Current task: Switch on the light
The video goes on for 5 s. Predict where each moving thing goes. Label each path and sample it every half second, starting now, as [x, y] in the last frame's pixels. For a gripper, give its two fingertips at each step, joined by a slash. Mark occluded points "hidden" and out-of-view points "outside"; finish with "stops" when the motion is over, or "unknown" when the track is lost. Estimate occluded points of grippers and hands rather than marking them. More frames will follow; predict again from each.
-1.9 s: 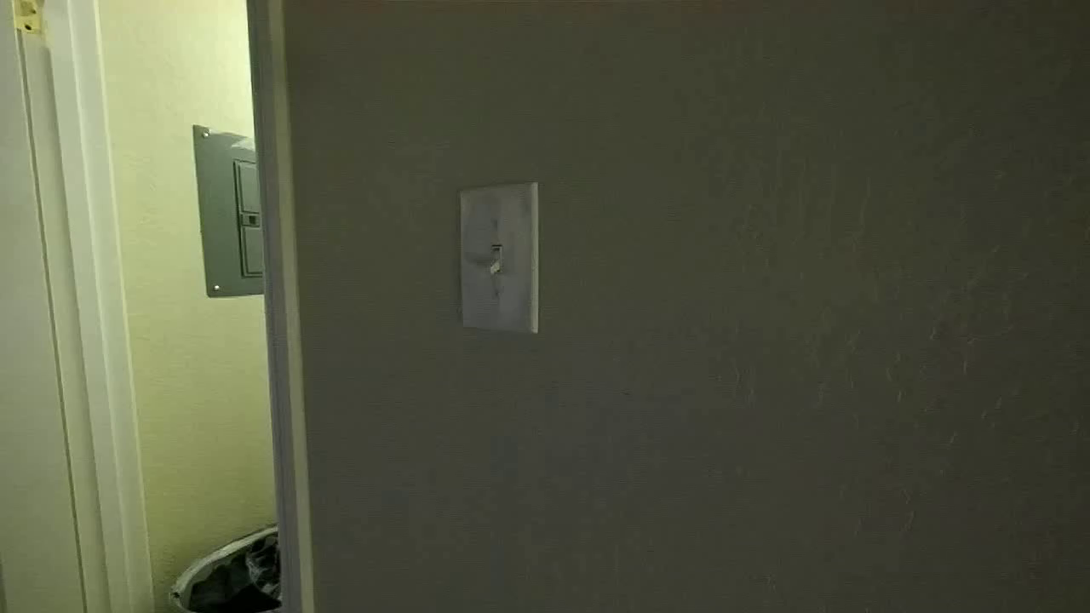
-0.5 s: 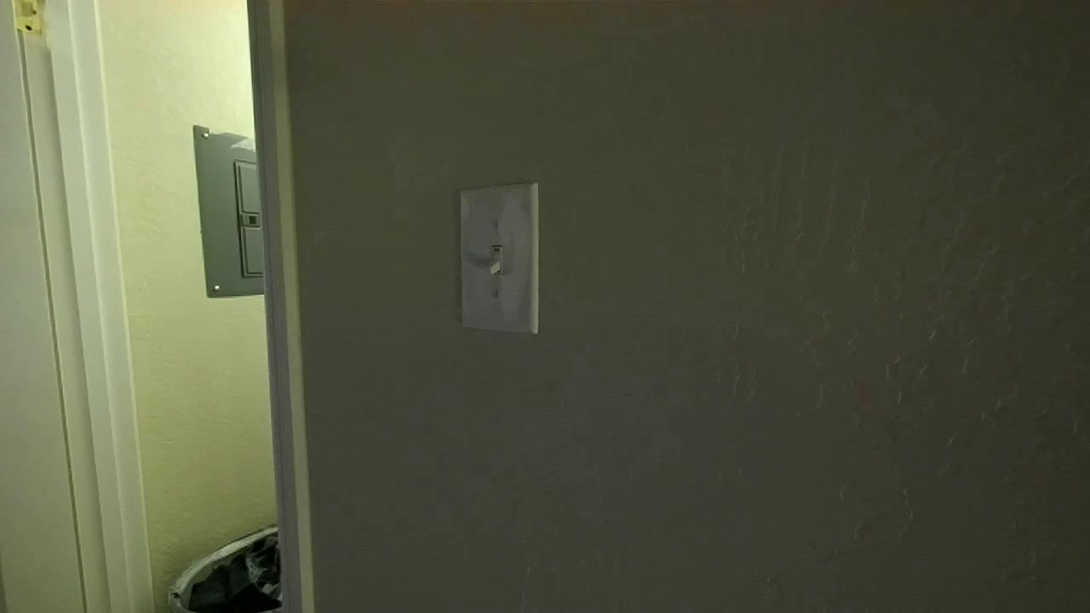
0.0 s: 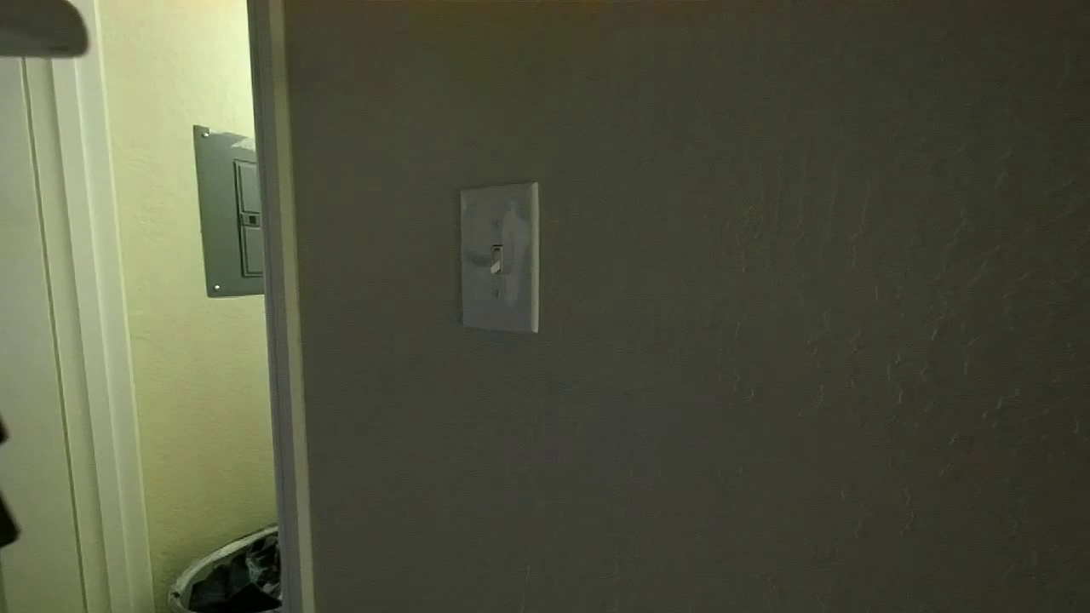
gripper: outside [244, 486]/[192, 442] [254, 490]/[201, 447] [336, 521]/[280, 472] [414, 461]/[367, 430] [464, 384]/[443, 376] [481, 344]/[459, 338] [491, 303]/[479, 301] [497, 291]/[484, 289] stops

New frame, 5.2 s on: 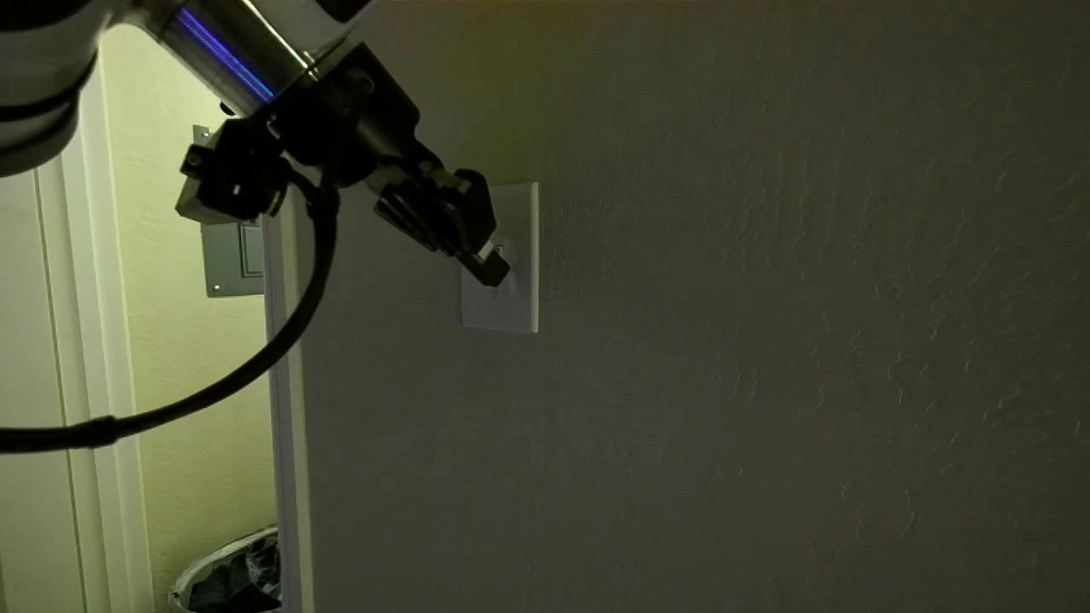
gripper: [501, 278]/[496, 278] [511, 234]/[506, 234] [460, 309]/[456, 308] [456, 308]/[452, 307] [470, 290]/[466, 289] [477, 282]/[473, 282] [486, 272]/[481, 271] [479, 273]/[476, 273] [464, 297]/[461, 296] [478, 286]/[474, 285] [486, 278]/[482, 278]

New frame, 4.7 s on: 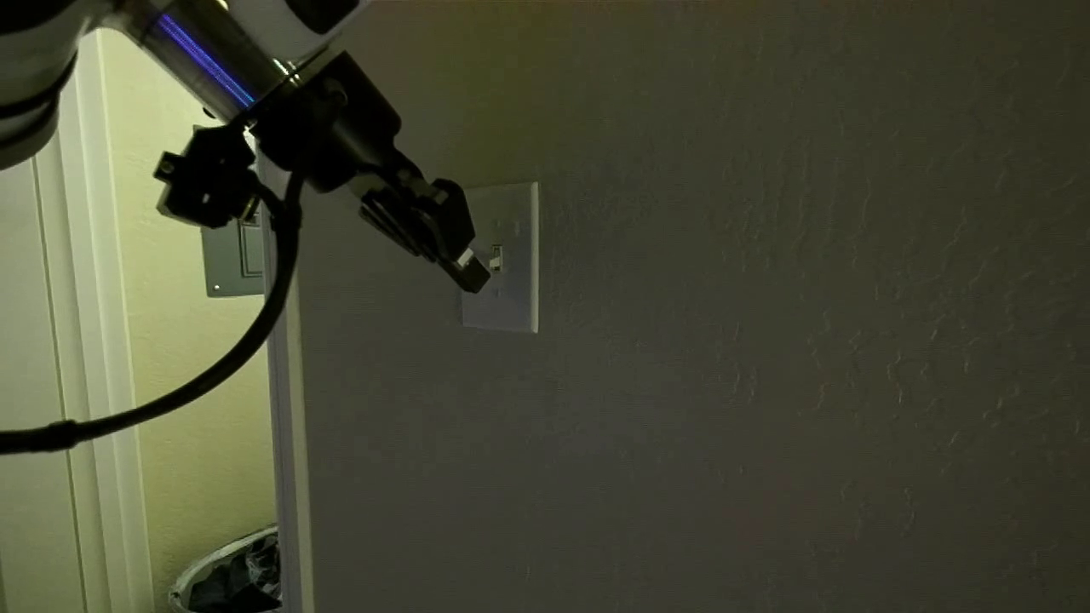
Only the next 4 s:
gripper: [482, 283]/[478, 283] [486, 280]/[483, 279] [494, 292]/[490, 291] [495, 292]/[492, 291] [500, 266]/[495, 266] [511, 230]/[507, 231] [422, 351]/[419, 349] [309, 433]/[302, 426] [157, 529]/[136, 482]

